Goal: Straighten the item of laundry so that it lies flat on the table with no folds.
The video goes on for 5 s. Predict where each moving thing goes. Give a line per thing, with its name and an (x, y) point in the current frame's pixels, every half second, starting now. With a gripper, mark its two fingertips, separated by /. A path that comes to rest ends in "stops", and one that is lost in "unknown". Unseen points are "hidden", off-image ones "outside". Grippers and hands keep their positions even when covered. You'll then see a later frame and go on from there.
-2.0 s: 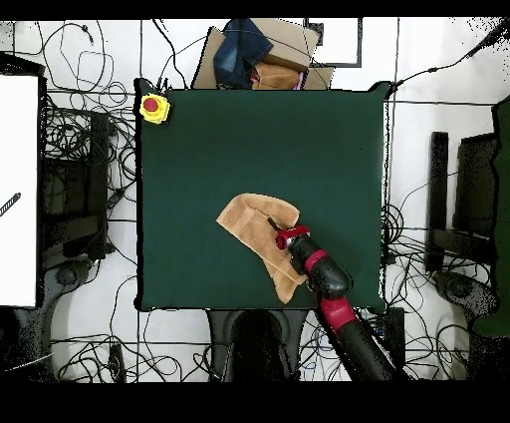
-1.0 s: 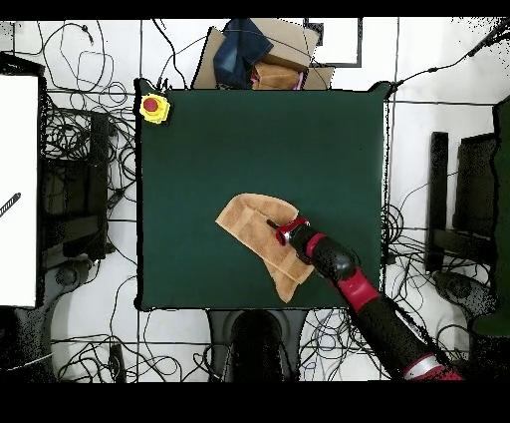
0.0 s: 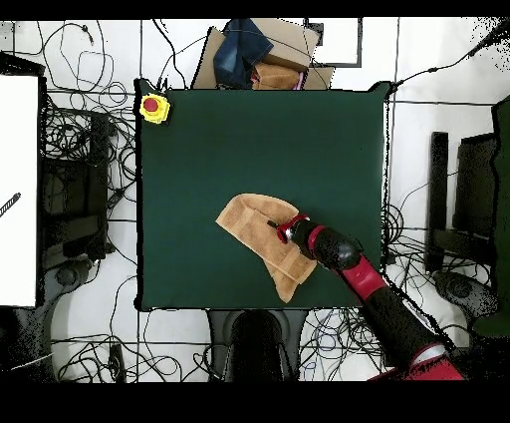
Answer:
gripper: (270, 220)/(280, 214) (272, 221)/(282, 214) (276, 224)/(286, 217) (298, 223)/(307, 217) (304, 219)/(313, 216) (301, 217)/(311, 213) (302, 217)/(311, 213) (304, 216)/(311, 213) (304, 215)/(310, 212) stops

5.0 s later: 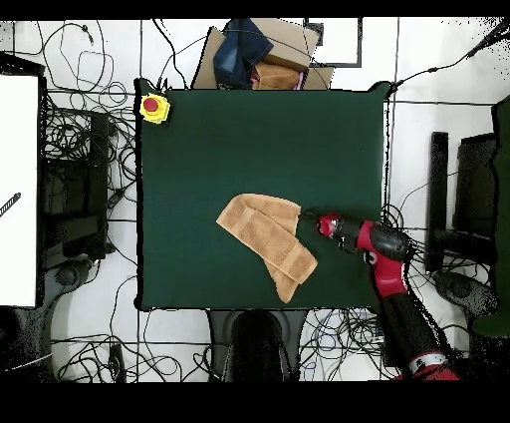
gripper: (300, 215)/(306, 212) (292, 214)/(297, 211) (288, 214)/(296, 211) (285, 213)/(295, 210) (288, 212)/(296, 210) (290, 212)/(297, 210) (296, 210)/(296, 210) (296, 209)/(296, 209) (295, 209)/(295, 209) (293, 206)/(293, 206) (291, 203)/(291, 203)

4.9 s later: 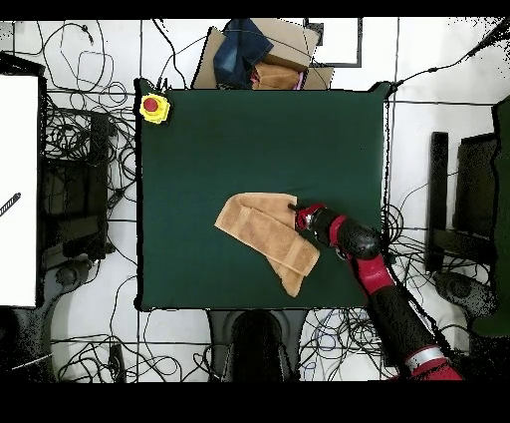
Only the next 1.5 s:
tan towel: (269, 235) (270, 233) (275, 227) (284, 213)
gripper: (291, 203)/(291, 203) (290, 200)/(290, 200) (293, 194)/(293, 194) (302, 179)/(302, 179)

